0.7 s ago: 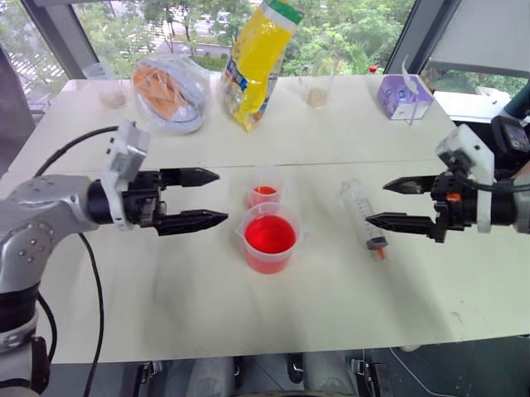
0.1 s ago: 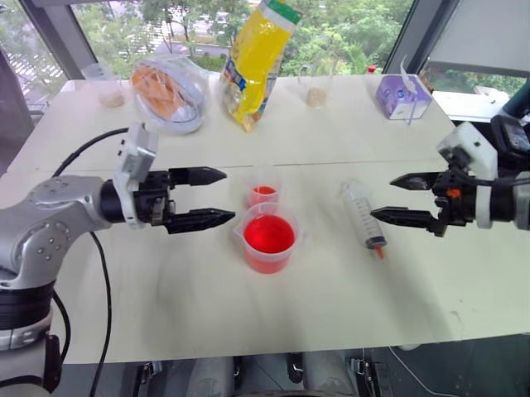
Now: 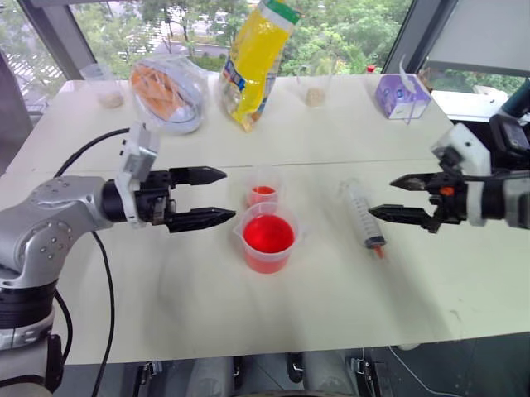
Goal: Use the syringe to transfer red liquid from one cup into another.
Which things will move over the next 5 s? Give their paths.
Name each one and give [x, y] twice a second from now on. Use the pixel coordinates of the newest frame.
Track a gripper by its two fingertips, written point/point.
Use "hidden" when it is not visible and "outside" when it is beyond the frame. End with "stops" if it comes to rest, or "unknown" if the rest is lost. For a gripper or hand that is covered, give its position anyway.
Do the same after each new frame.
clear plastic syringe: [364, 216] [364, 216] [364, 216] [349, 173] [301, 137] [268, 183] [265, 196] [269, 197] [272, 194] [272, 189] [270, 185]
left gripper: [237, 213]/[228, 175] [242, 221]/[231, 182] [247, 229]/[235, 190] [238, 202]/[225, 165] [236, 182]/[225, 146] [247, 172]/[239, 134] [255, 170]/[249, 141] [262, 170]/[259, 154] [268, 164]/[266, 157] [269, 155]/[267, 149] [266, 149]/[264, 141]
right gripper: [368, 211]/[389, 184] [355, 213]/[376, 191] [342, 216]/[363, 199] [326, 173]/[343, 159] [280, 139]/[306, 124] [250, 187]/[273, 169] [248, 201]/[270, 182] [252, 202]/[272, 183] stops

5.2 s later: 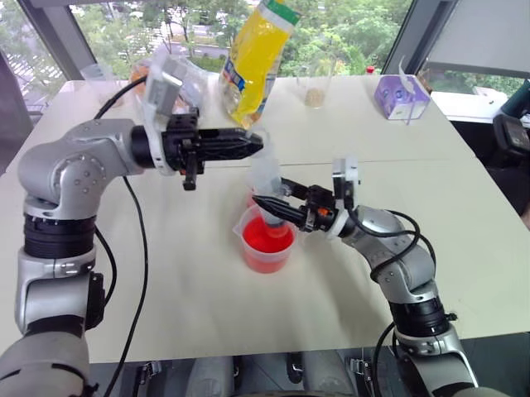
clear plastic syringe: [268, 183] [263, 168] [264, 111] [262, 113] [260, 118] [258, 122] [256, 132] [255, 135] [260, 129] [298, 97] [348, 139]
left gripper: [264, 146]/[262, 138] [233, 137]/[222, 110] [221, 125]/[207, 95] [247, 83]/[224, 55] [263, 67]/[250, 54] [263, 69]/[254, 63] [258, 86]/[252, 80] [257, 95]/[251, 89] [260, 112]/[243, 94] [239, 146]/[223, 120] [231, 174]/[217, 145]
right gripper: [252, 198]/[273, 178] [248, 184]/[271, 165] [246, 122]/[271, 107] [246, 122]/[269, 109] [244, 128]/[267, 114] [242, 131]/[265, 117] [240, 137]/[262, 123] [239, 139]/[261, 124] [245, 130]/[267, 116] [283, 88]/[305, 80] [332, 135]/[348, 132]

